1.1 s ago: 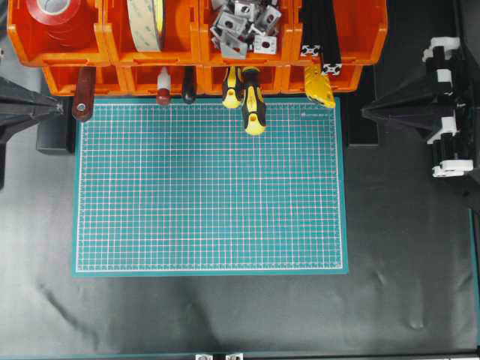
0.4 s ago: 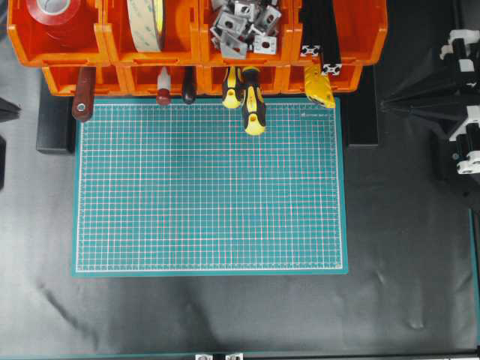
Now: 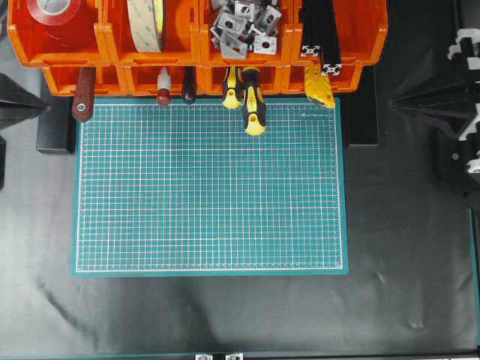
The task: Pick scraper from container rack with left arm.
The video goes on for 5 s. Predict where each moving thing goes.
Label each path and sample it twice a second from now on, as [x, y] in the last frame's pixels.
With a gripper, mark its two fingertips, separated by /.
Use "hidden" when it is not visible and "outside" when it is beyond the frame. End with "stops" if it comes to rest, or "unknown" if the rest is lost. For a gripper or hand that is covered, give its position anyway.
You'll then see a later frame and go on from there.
scraper with wooden handle: [87, 58] [87, 58] [87, 58] [87, 58] [87, 58] [87, 58] [85, 58] [87, 96] [123, 159] [193, 195] [211, 158]
robot's left gripper: [48, 102]/[47, 107] [64, 109]/[64, 114] [72, 115]/[73, 120] [79, 103]/[86, 144] [83, 77]/[92, 130] [91, 92]/[95, 118] [85, 91]/[90, 112] [69, 116]/[72, 134] [74, 204]/[72, 220] [181, 220]/[175, 233] [200, 176]/[194, 189]
robot's right gripper: [412, 93]/[410, 83] [417, 95]/[415, 86] [417, 95]/[416, 86] [417, 95]/[416, 86] [417, 95]/[416, 86] [417, 95]/[416, 86] [418, 95]/[416, 86] [422, 89]/[420, 79] [428, 85]/[427, 76] [429, 84]/[427, 75] [428, 79]/[426, 71]

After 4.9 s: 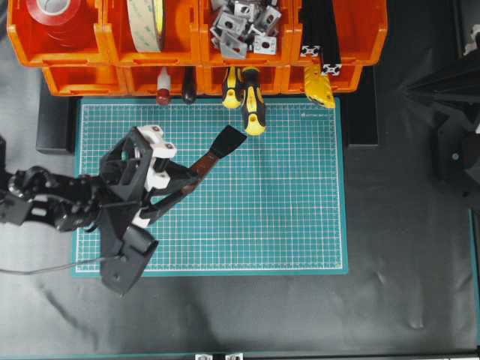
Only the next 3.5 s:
scraper with wooden handle: [211, 158] [210, 155] [217, 155] [221, 155] [220, 165] [208, 189] stops
robot's left gripper: [200, 177]/[193, 189] [201, 171]/[194, 184] [209, 167]/[203, 180] [212, 172]/[204, 187] [213, 151]/[200, 204] [179, 159]/[196, 213] [118, 161]/[126, 218] [11, 88]/[1, 158]

